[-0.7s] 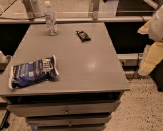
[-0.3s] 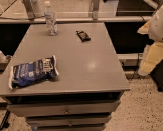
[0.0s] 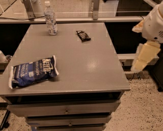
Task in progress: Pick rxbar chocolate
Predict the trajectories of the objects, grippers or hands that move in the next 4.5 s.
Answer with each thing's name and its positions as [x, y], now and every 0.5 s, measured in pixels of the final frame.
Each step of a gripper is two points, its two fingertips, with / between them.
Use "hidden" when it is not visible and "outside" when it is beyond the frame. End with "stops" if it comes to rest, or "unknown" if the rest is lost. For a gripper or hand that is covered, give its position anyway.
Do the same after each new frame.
black rxbar chocolate bar: [83, 36] [83, 36] [83, 36] [83, 36] [83, 36] [83, 36] [83, 36] [83, 37] [81, 34] [78, 27]
robot gripper: [134, 71]/[133, 30] [110, 59]/[113, 26] [93, 51]/[101, 25] [84, 44]/[96, 25] [81, 41]/[94, 25] [79, 41]/[92, 27] [80, 41]/[88, 32] [81, 41]/[85, 36] [81, 38]/[83, 34] [79, 31]/[80, 27]

